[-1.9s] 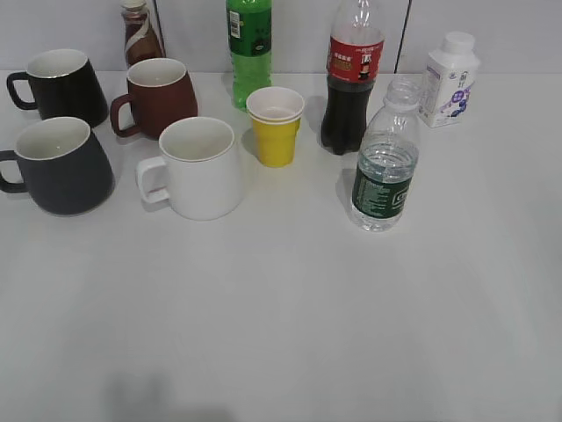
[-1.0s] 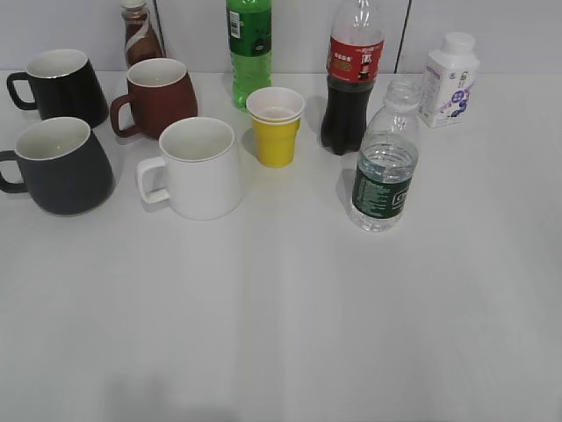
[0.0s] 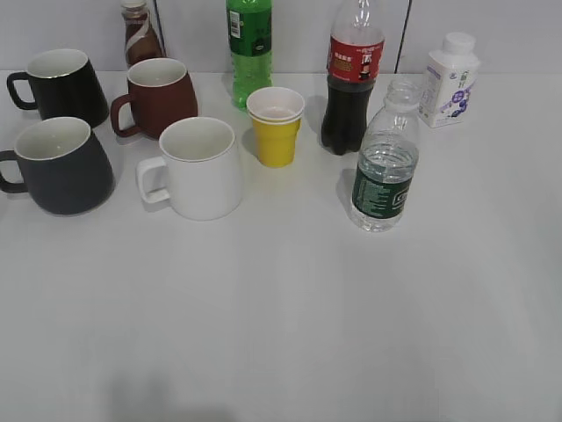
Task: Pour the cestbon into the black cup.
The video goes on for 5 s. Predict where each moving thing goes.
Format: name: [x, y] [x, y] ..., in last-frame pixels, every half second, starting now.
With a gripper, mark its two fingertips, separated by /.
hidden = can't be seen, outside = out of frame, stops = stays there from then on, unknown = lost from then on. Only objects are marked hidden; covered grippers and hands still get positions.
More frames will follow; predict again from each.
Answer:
dark gray mug: [61, 166] [61, 166] [61, 166] [61, 166] [53, 160] [43, 147] [26, 103] [23, 85] [24, 84] stops
robot's left gripper: outside outside outside outside/[7, 188] [0, 167]/[19, 166] outside outside outside outside outside outside
robot's right gripper: outside outside outside outside outside outside outside [558, 117]/outside outside [488, 14]/[522, 3] [378, 168]/[440, 145]

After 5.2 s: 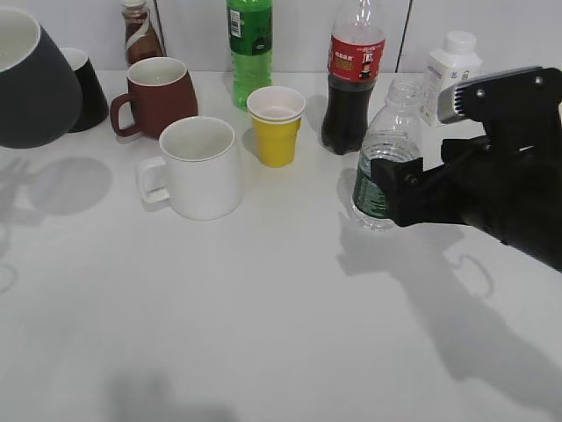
dark gray mug: [23, 79] [33, 86] [83, 122] [180, 195] [219, 214] [231, 201] [230, 200] [229, 199] [212, 168] [170, 124] [83, 92]
clear water bottle with green label: [386, 161] [387, 154] [371, 122] [331, 70] [324, 59] [318, 40] [310, 18] [302, 7] [314, 6] [348, 10] [414, 41]
robot's left gripper: outside outside [33, 70]/[38, 72] [162, 150]/[166, 153] [187, 146]/[191, 149] [200, 159]/[204, 161] [194, 155]/[198, 157] [192, 152]/[196, 154] [186, 140]/[190, 142] [136, 86]/[140, 88] [12, 71]/[17, 71]
robot's right gripper: [379, 169]/[442, 153] [350, 191]/[399, 180] [333, 140]/[368, 114] [317, 89]/[336, 39] [322, 84]/[327, 28] [311, 54]/outside [308, 30]/outside [309, 15]/outside [306, 68]/[310, 14] [307, 20]/outside [398, 87]/[438, 79]

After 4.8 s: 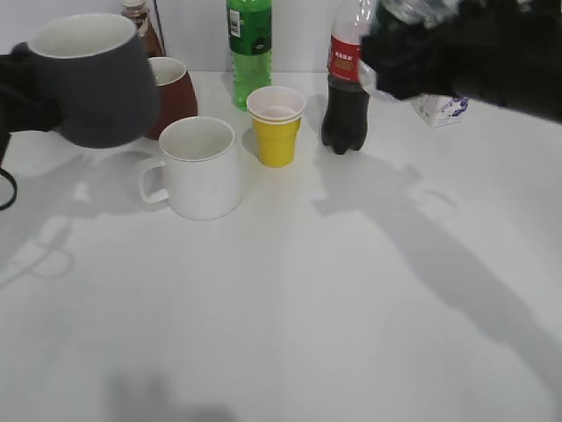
dark gray mug: [91, 81] [69, 108] [85, 156] [87, 168] stops
clear water bottle with green label: [406, 19] [428, 73] [428, 85] [428, 85] [428, 86] [425, 91] [421, 99] [405, 142] [393, 155] stops
robot's left gripper: [42, 62]/[47, 63] [18, 96]/[23, 96] [44, 146]/[48, 147] [43, 162]/[48, 162] [29, 175]/[49, 176] [26, 171]/[48, 173] [22, 178]/[45, 181] [7, 182]/[32, 185] outside/[13, 153] outside outside
robot's right gripper: [371, 47]/[413, 37] [393, 100]/[432, 93] [389, 113]/[427, 107] [389, 113]/[427, 107] [389, 113]/[427, 107] [389, 113]/[427, 108] [383, 132]/[419, 126] [375, 176]/[409, 170] [359, 196]/[402, 183] [389, 104]/[442, 86] [558, 118]/outside

